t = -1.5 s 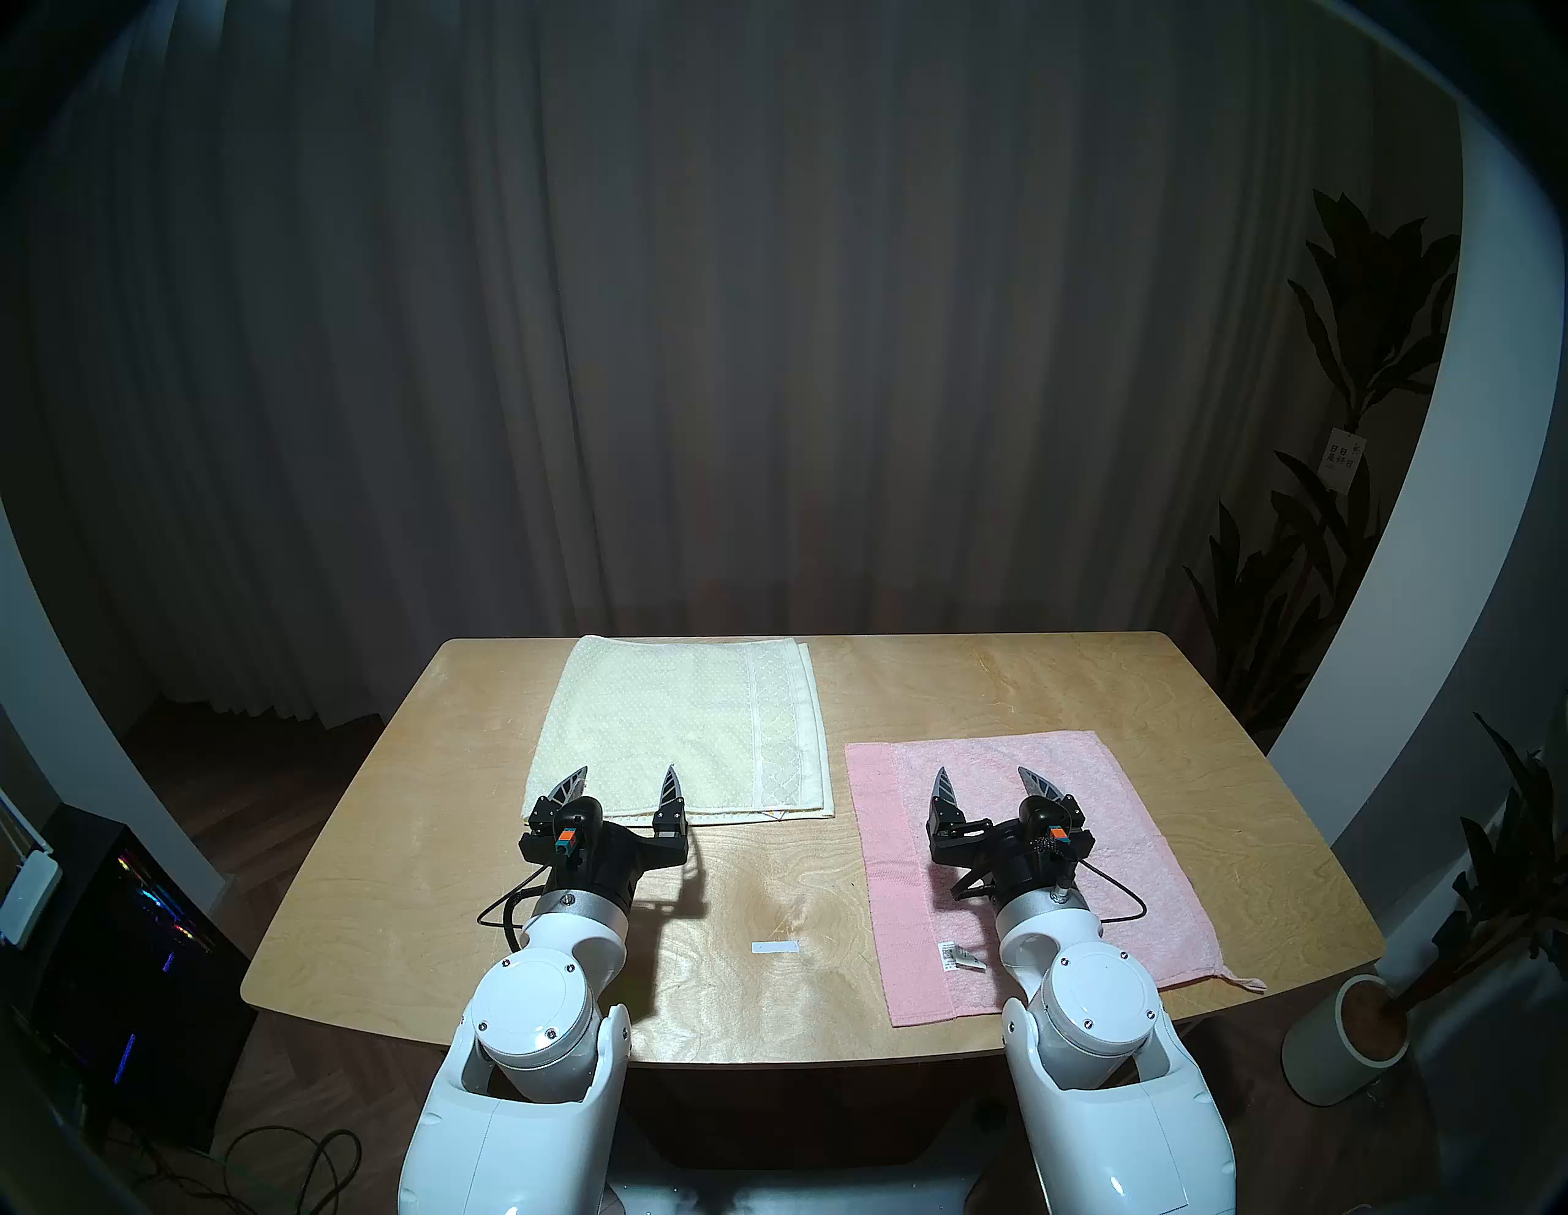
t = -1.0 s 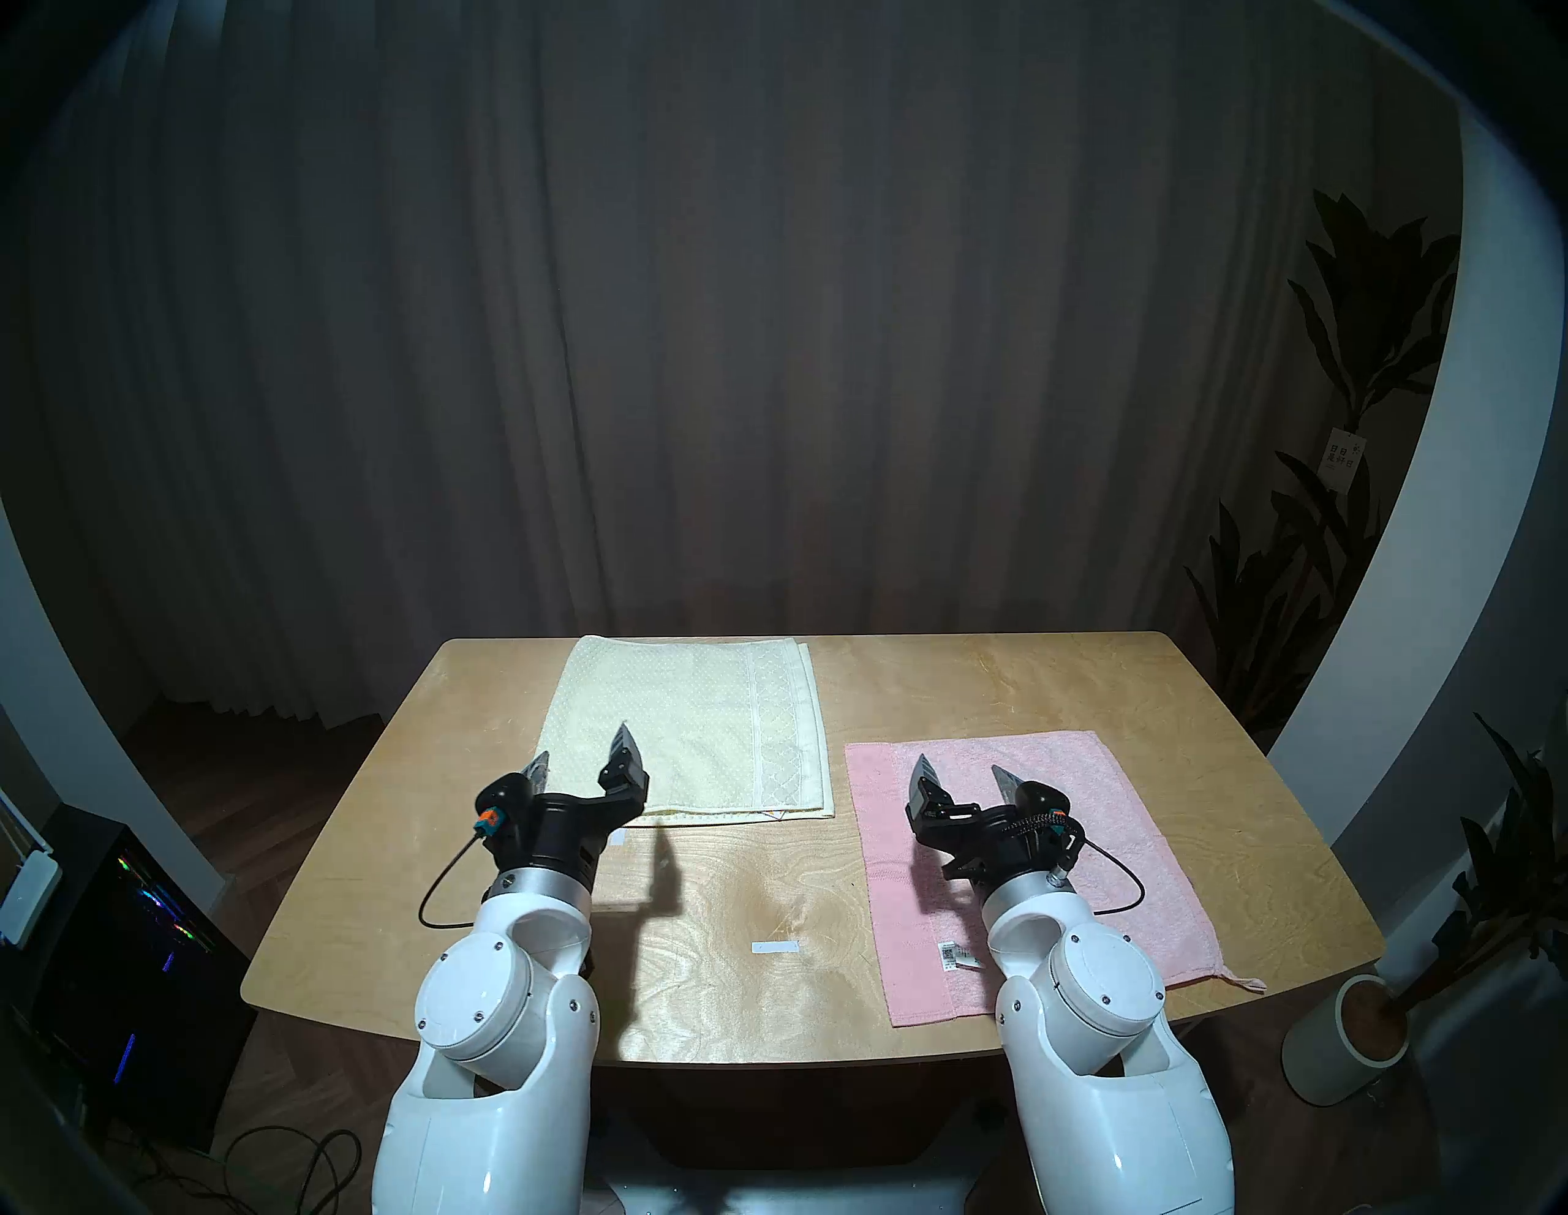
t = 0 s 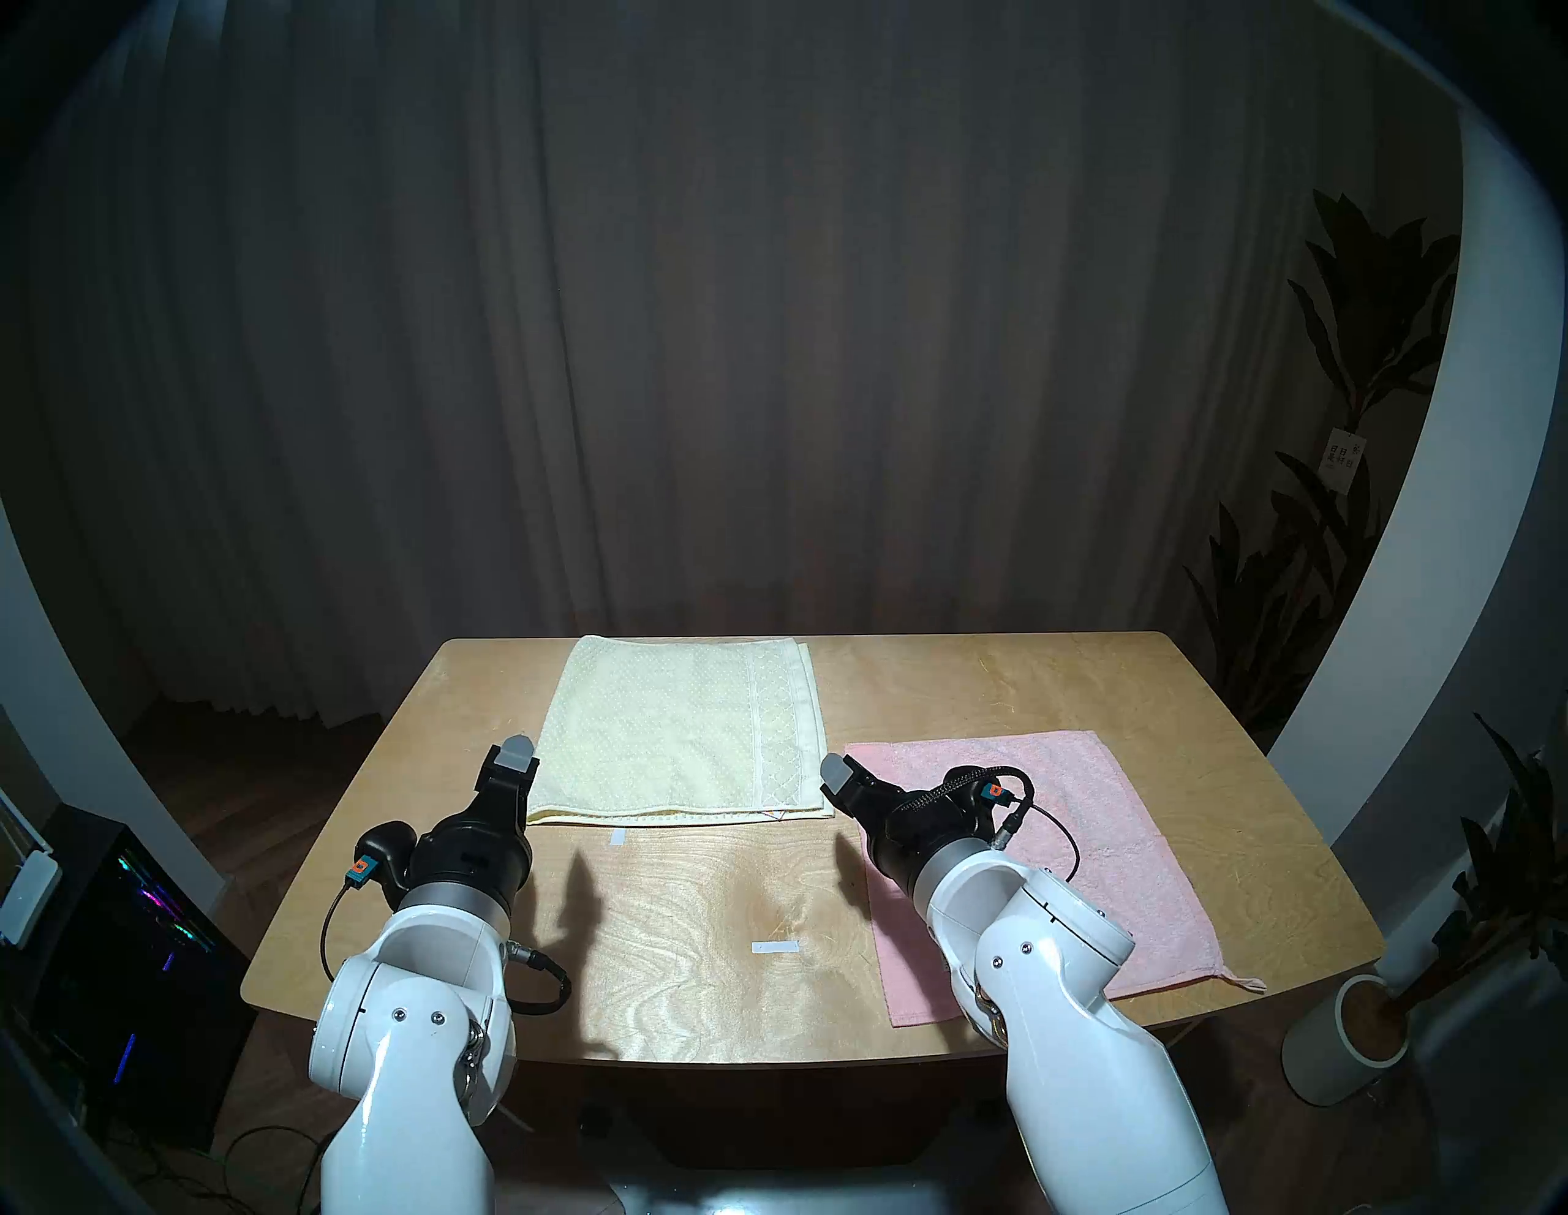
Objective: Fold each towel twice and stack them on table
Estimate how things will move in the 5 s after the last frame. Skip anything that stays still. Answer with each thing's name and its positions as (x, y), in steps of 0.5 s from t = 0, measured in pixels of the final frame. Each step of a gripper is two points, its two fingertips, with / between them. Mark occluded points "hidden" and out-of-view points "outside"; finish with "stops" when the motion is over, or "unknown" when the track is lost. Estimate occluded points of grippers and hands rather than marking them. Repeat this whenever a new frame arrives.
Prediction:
robot's left gripper: (501, 808)/(525, 742) (514, 808)/(523, 740) (547, 828)/(549, 762) (556, 836)/(556, 772) (562, 844)/(569, 781) (556, 845)/(567, 781) (553, 839)/(560, 778) (552, 819)/(563, 761) (559, 806)/(572, 752) (564, 790)/(566, 783) (571, 807)/(572, 805)
robot's right gripper: (875, 796)/(826, 759) (841, 822)/(804, 768) (835, 841)/(807, 775) (833, 844)/(807, 779) (822, 846)/(797, 783) (817, 836)/(792, 772) (809, 828)/(787, 764) (800, 823)/(778, 760) (795, 814)/(772, 753) (790, 808)/(780, 783) (801, 807)/(800, 805)

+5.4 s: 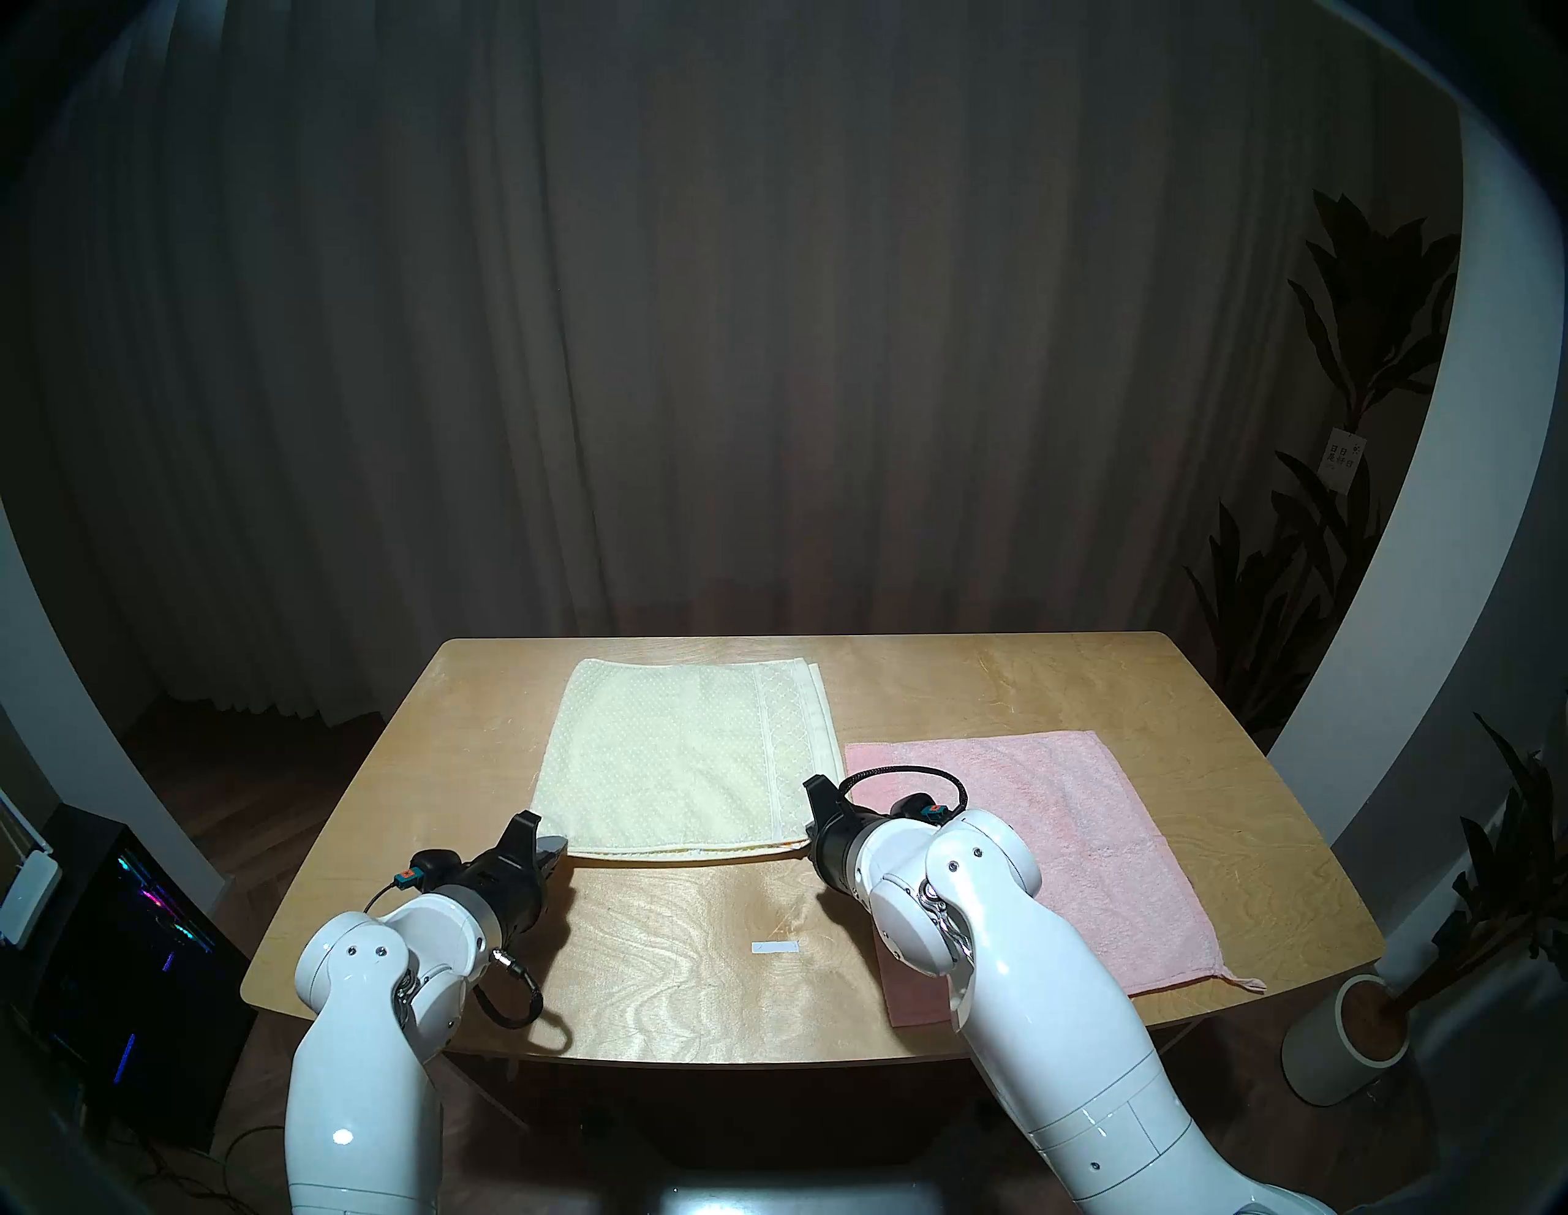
robot's left gripper: (566, 843)/(566, 841) (547, 874)/(548, 872) (511, 874)/(512, 872) (484, 865)/(485, 863) (499, 816)/(499, 814) (521, 776)/(521, 774) (538, 741)/(539, 739) (544, 714)/(545, 712) (559, 705)/(559, 703) (566, 702)/(566, 701) (559, 680)/(561, 676)
robot's right gripper: (808, 830)/(807, 828) (811, 860)/(810, 859) (800, 877)/(798, 875) (787, 861)/(786, 859) (781, 830)/(779, 827) (794, 774)/(792, 773) (798, 740)/(797, 738) (795, 716)/(794, 714) (798, 702)/(798, 701) (795, 699)/(794, 697) (799, 691)/(792, 676)

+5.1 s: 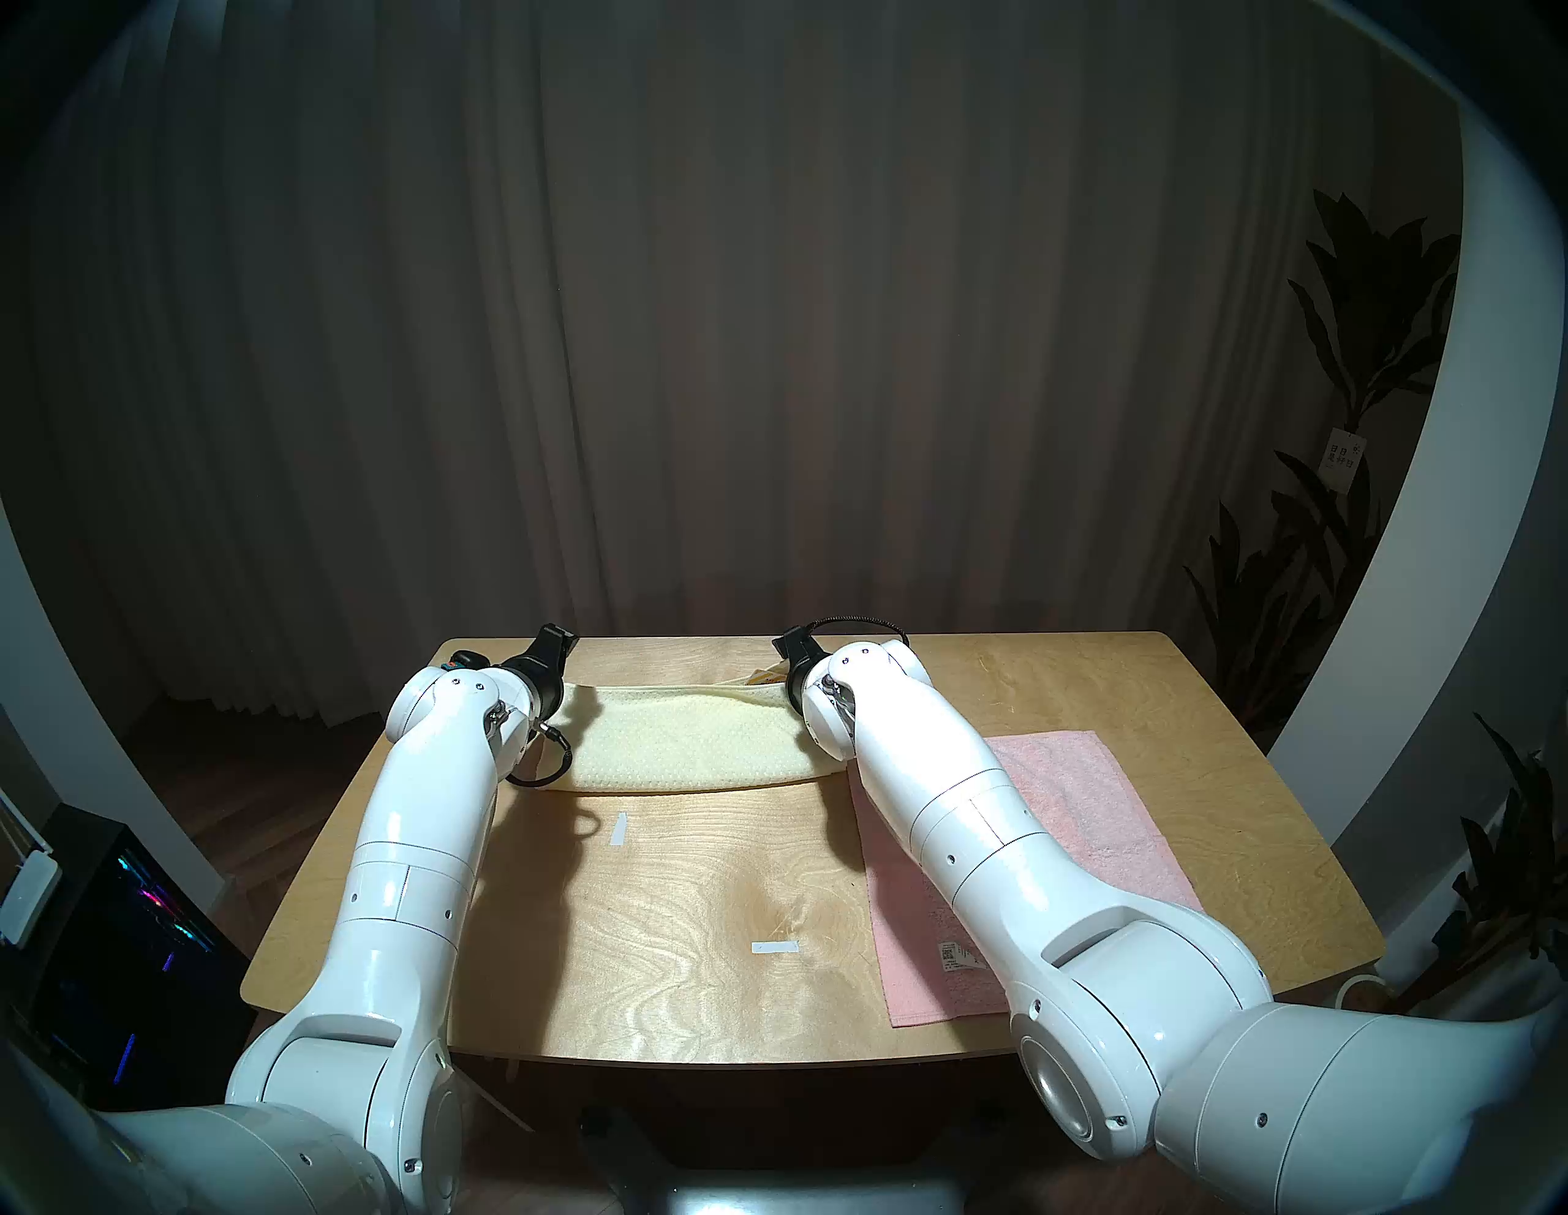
pale yellow towel: (693, 735) (694, 734) (695, 733) (696, 732) (696, 732) (696, 732) (696, 732) (696, 732) (696, 732) (686, 734) (656, 745)
robot's left gripper: (555, 681)/(564, 661) (549, 639)/(578, 590) (514, 656)/(542, 606) (537, 699)/(560, 647) (545, 736)/(562, 679) (545, 789)/(561, 728) (550, 799)/(570, 738) (562, 798)/(586, 738) (566, 781)/(587, 724) (569, 759)/(569, 757) (525, 749)/(525, 748)
robot's right gripper: (802, 691)/(790, 666) (810, 658)/(784, 605) (817, 628)/(786, 576) (844, 652)/(810, 603) (891, 637)/(851, 595) (903, 624)/(853, 600) (941, 605)/(885, 588) (966, 602)/(910, 582) stops

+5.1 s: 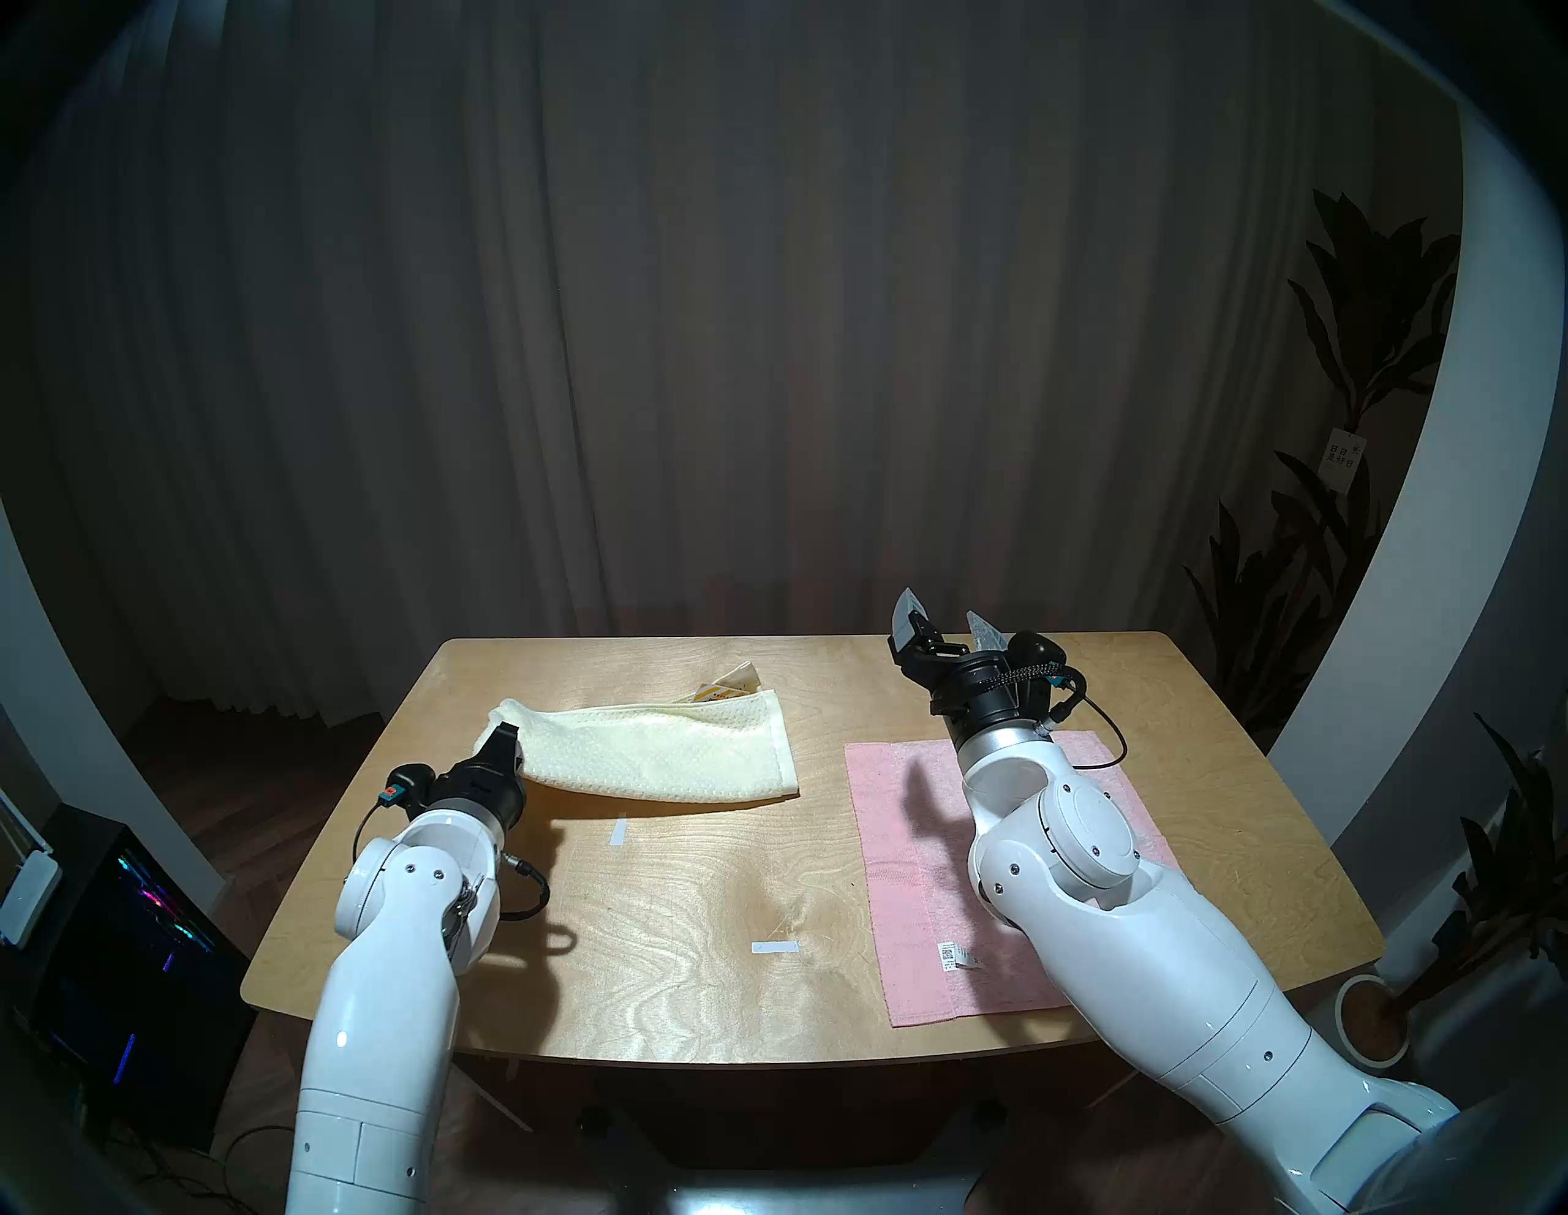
pale yellow towel: (649, 747) (630, 753) (619, 757) (640, 753) (663, 747) (672, 749) stops
robot's left gripper: (515, 747)/(516, 745) (480, 753)/(481, 751) (486, 732)/(487, 731) (552, 698)/(554, 697) (618, 715)/(620, 714) (670, 733)/(672, 732) (698, 750)/(712, 748) (667, 733)/(718, 707) (676, 739)/(714, 705) (698, 773)/(726, 727) (745, 801)/(762, 744)
robot's right gripper: (966, 612)/(908, 589) (947, 611)/(888, 591) (958, 603)/(892, 594) (977, 591)/(907, 589) (1009, 595)/(938, 592) (1026, 566)/(953, 559) (1053, 569)/(981, 559) (1077, 578)/(1006, 567) (1113, 652)/(1055, 619) (1177, 754)/(1129, 708) (1202, 814)/(1157, 765)

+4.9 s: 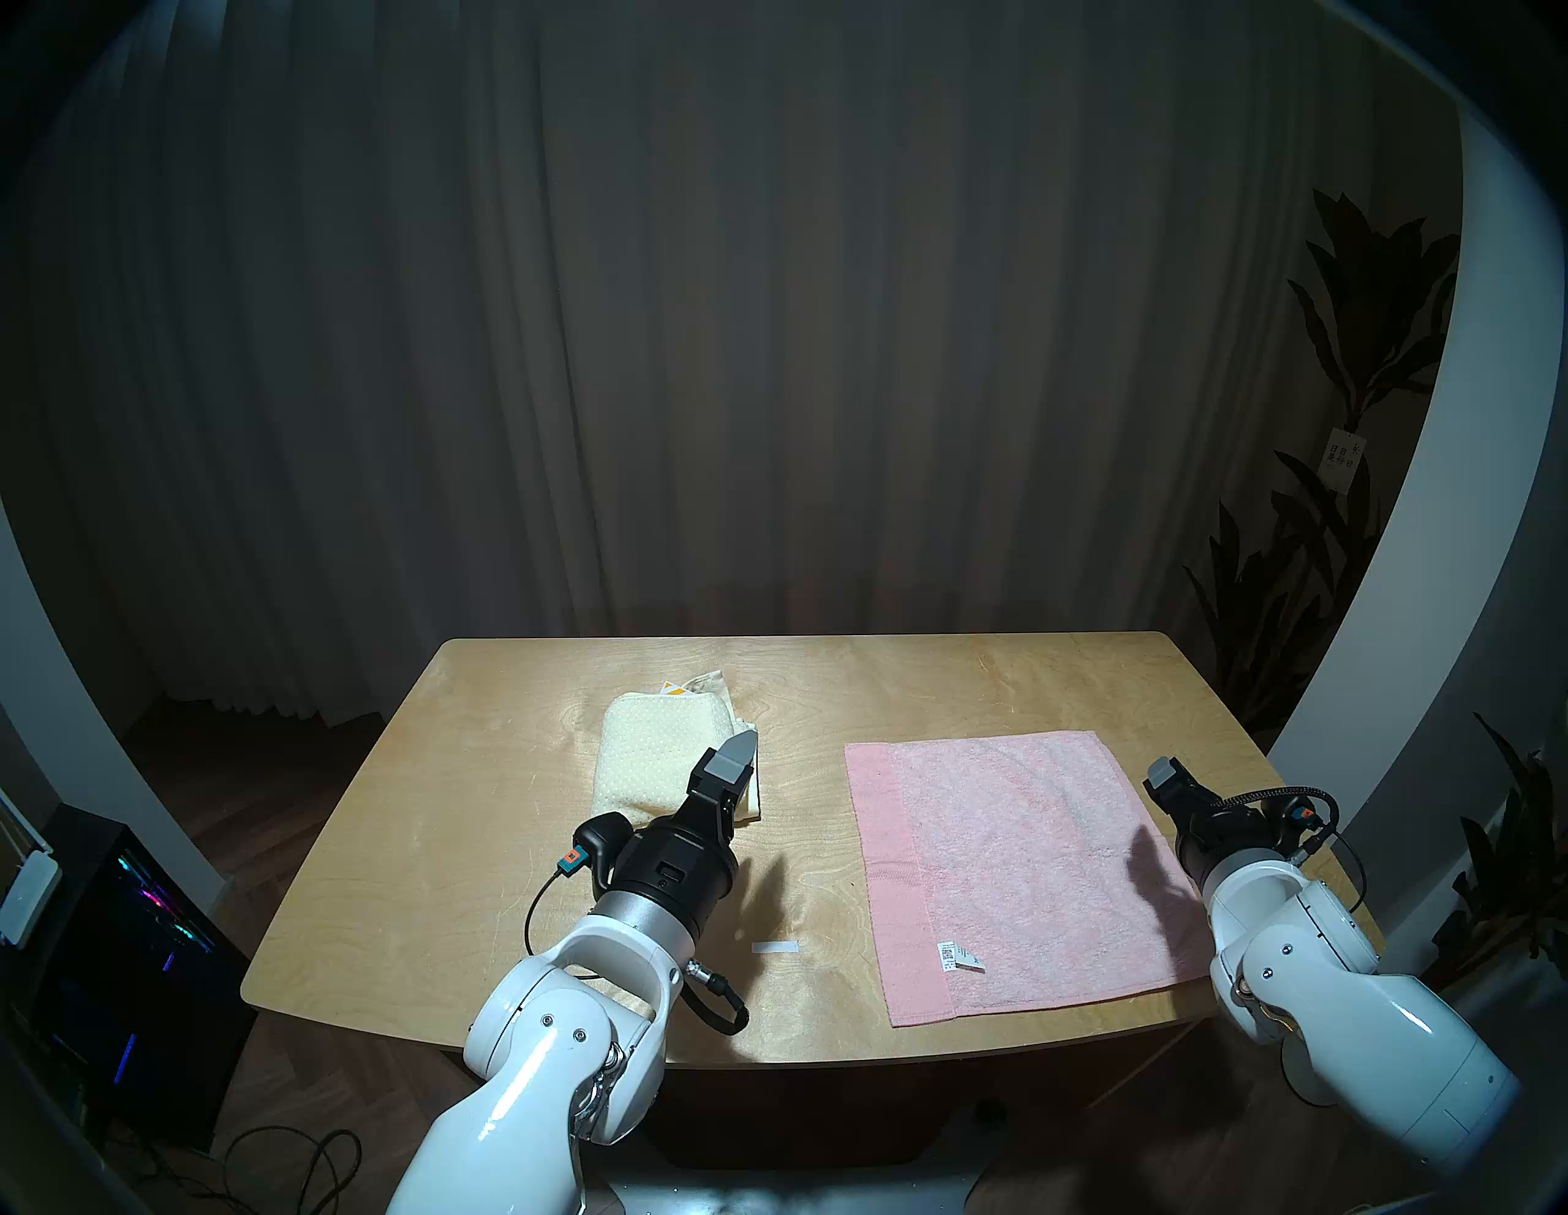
robot's left gripper: (734, 794)/(753, 739) (774, 835)/(787, 772) (794, 855)/(804, 788) (785, 879)/(794, 809) (797, 897)/(806, 823) (823, 943)/(840, 869) (828, 929)/(852, 859) (827, 931)/(851, 861) (825, 937)/(849, 866) (817, 943)/(839, 872) (818, 924)/(842, 854)
robot's right gripper: (1201, 807)/(1155, 758) (1178, 833)/(1138, 786) (1166, 848)/(1137, 798) (1183, 882)/(1170, 827) (1221, 908)/(1226, 850) (1232, 985)/(1245, 926) (1245, 986)/(1256, 933) (1228, 982)/(1234, 930) (1219, 973)/(1220, 919) (1226, 990)/(1229, 935) (1203, 984)/(1203, 929)

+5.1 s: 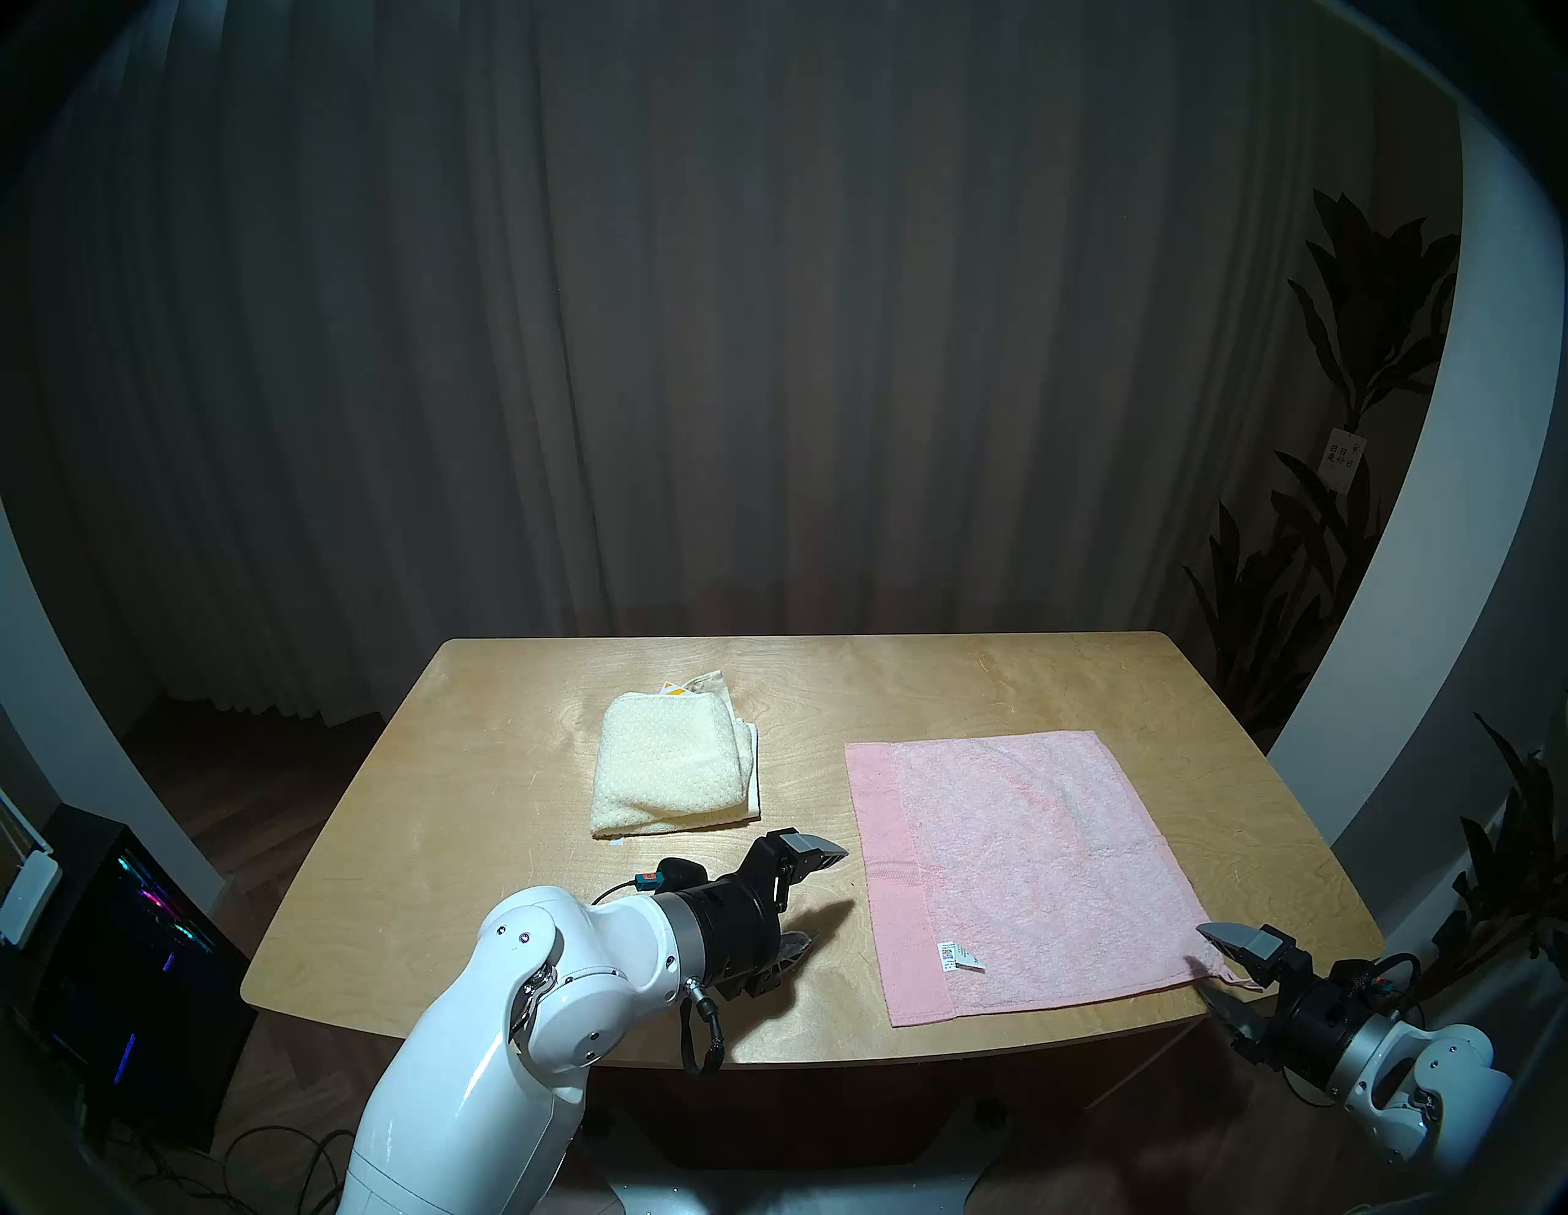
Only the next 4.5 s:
pink towel: (1019, 875) (1019, 875) (1019, 875) (1019, 874) (1019, 872) (1019, 872) (1019, 865) (1004, 828) (987, 799) (980, 791)
robot's left gripper: (820, 927)/(845, 858) (817, 946)/(842, 875) (856, 985)/(892, 921) (871, 978)/(918, 924) (881, 974)/(930, 921) (895, 973)/(942, 919) (909, 947)/(914, 942) (887, 895)/(888, 894) (837, 799)/(838, 797) (832, 767)/(832, 765)
robot's right gripper: (1198, 986)/(1196, 930) (1188, 976)/(1185, 923) (1184, 955)/(1181, 908) (1184, 953)/(1183, 916) (1187, 952)/(1188, 918) (1187, 950)/(1189, 918) (1186, 954)/(1186, 929) (1189, 889)/(1189, 887) (1154, 850)/(1154, 848) (1114, 804)/(1113, 802)

